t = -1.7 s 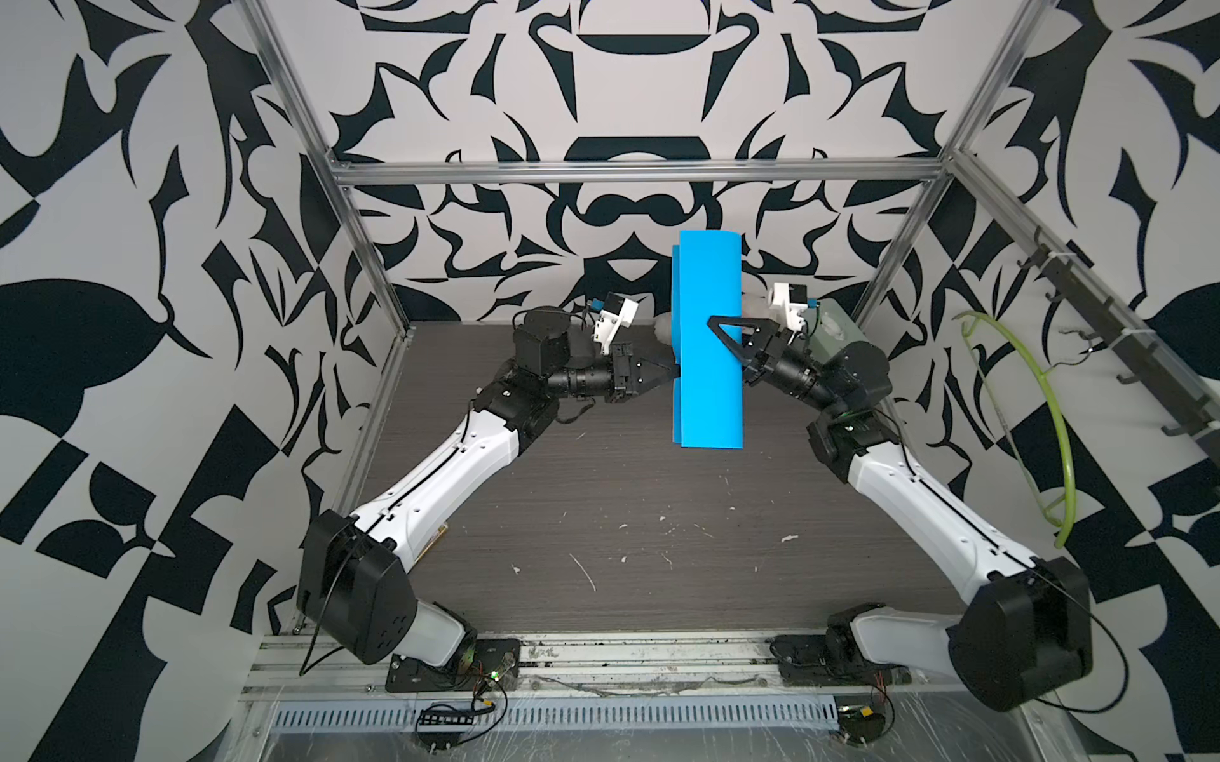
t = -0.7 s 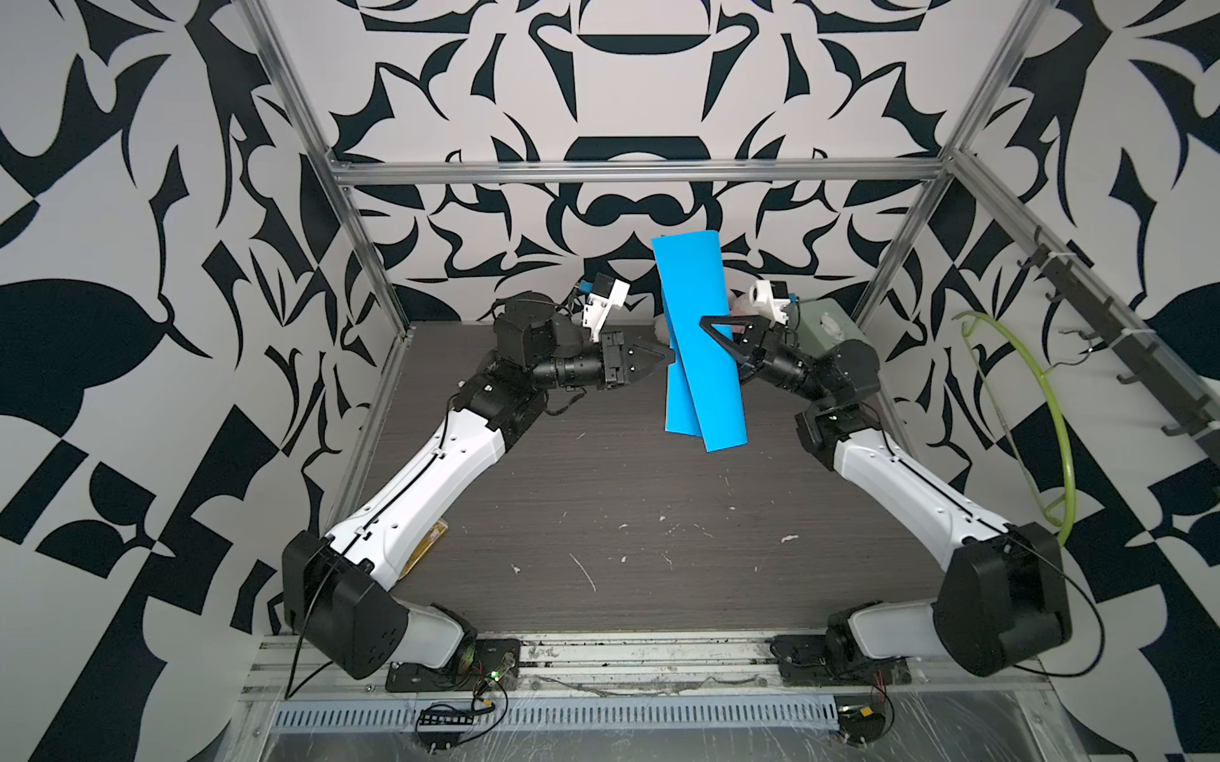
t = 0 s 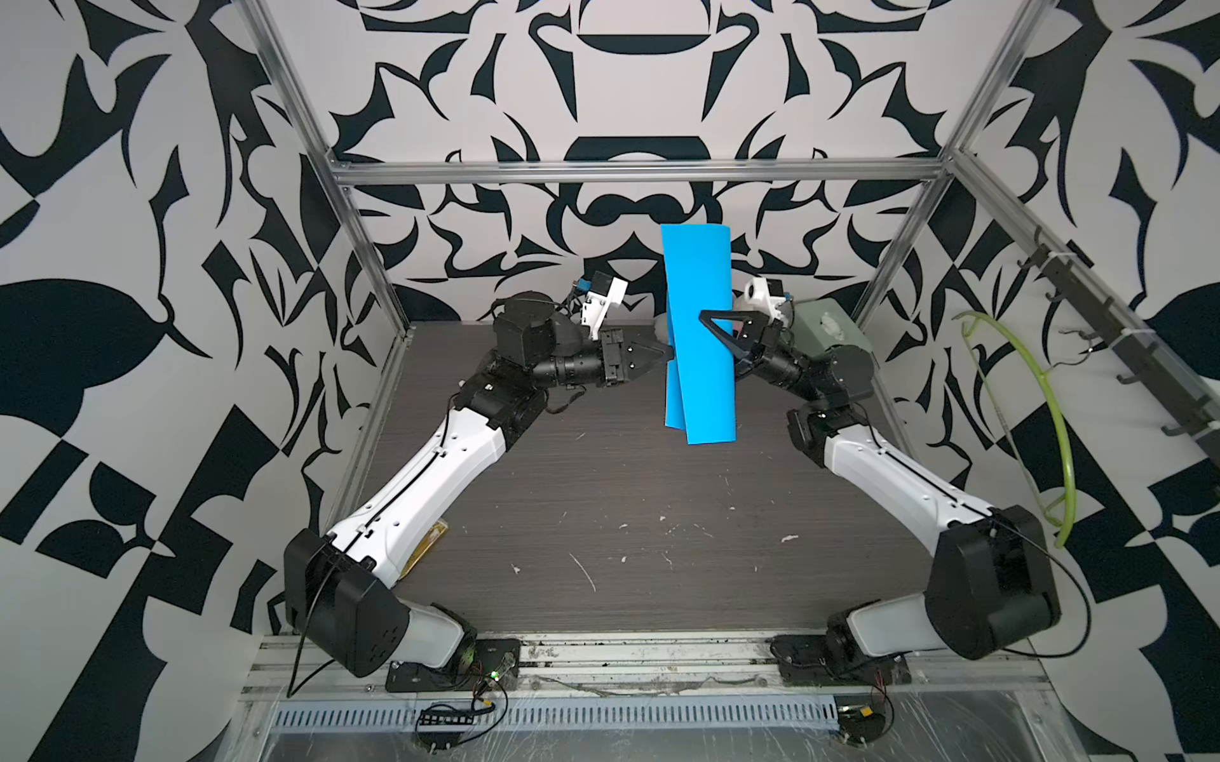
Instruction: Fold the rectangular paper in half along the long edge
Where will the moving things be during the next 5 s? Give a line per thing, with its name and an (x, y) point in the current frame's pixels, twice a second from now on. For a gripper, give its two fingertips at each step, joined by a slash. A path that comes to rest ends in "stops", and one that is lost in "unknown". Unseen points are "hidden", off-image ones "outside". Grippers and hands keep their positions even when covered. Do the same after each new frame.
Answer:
robot's left gripper: (671, 353)/(672, 353) (672, 352)/(673, 352) (675, 349)/(676, 349) (676, 355)/(678, 353) (669, 361)/(674, 358) (646, 343)/(653, 341) (639, 334)/(648, 332) (647, 329)/(655, 326) (653, 327)/(659, 324) stops
robot's right gripper: (700, 316)/(687, 328) (695, 327)/(682, 338) (690, 325)/(679, 335) (691, 321)/(680, 330) (686, 329)/(676, 338) (689, 337)/(679, 345) (688, 343)/(678, 351) (689, 343)/(679, 350) (689, 343)/(679, 350) (689, 343)/(679, 350) (682, 352)/(671, 360)

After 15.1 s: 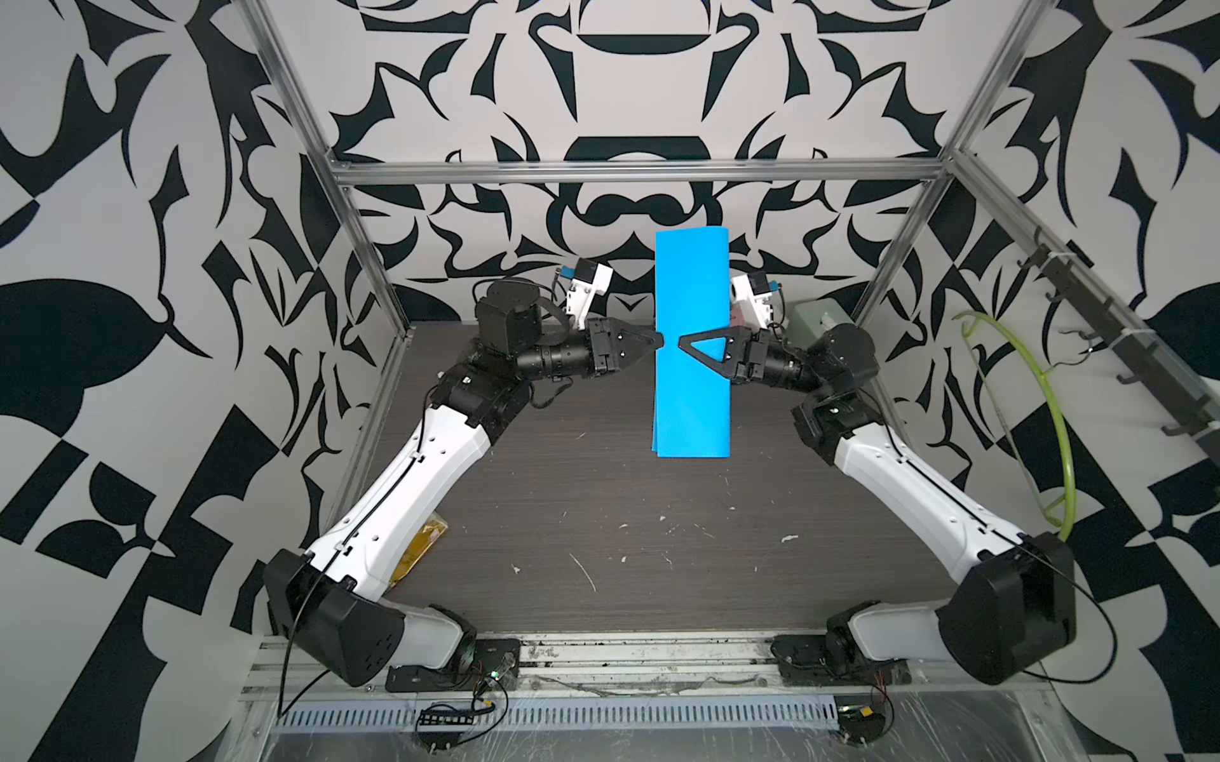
robot's left gripper: (659, 344)/(664, 342) (652, 339)/(658, 336) (652, 339)/(658, 335) (639, 330)/(645, 327) (644, 328)/(649, 324) (651, 333)/(657, 328) (653, 333)/(659, 328) (656, 332)/(660, 327) (644, 334)/(650, 330) (651, 338)/(656, 333) (656, 335)/(657, 334)

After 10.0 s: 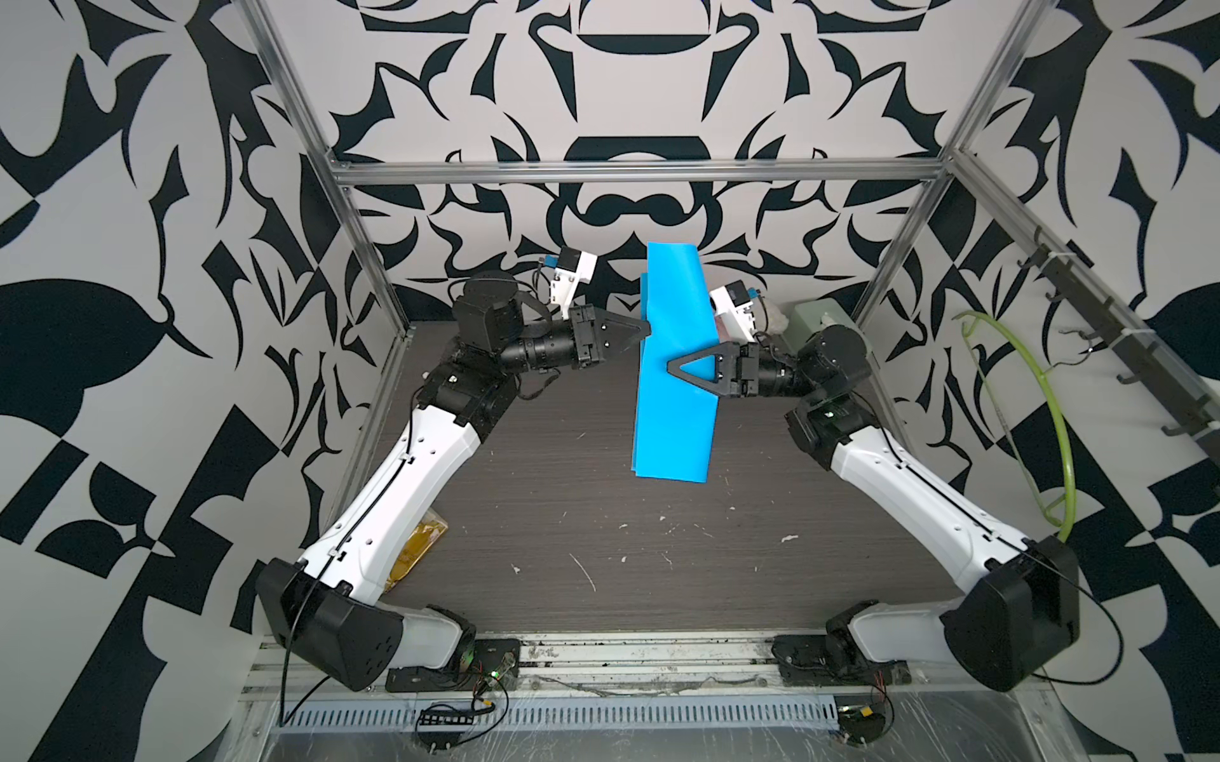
robot's right gripper: (668, 367)/(662, 369) (666, 371)/(662, 372) (669, 370)/(666, 370) (668, 369)/(667, 369) (668, 370)/(667, 370) (668, 368)/(668, 368) (663, 368)/(663, 368) (674, 363)/(672, 364) (698, 344)/(697, 343) (716, 304)/(714, 304) (716, 295)/(714, 295)

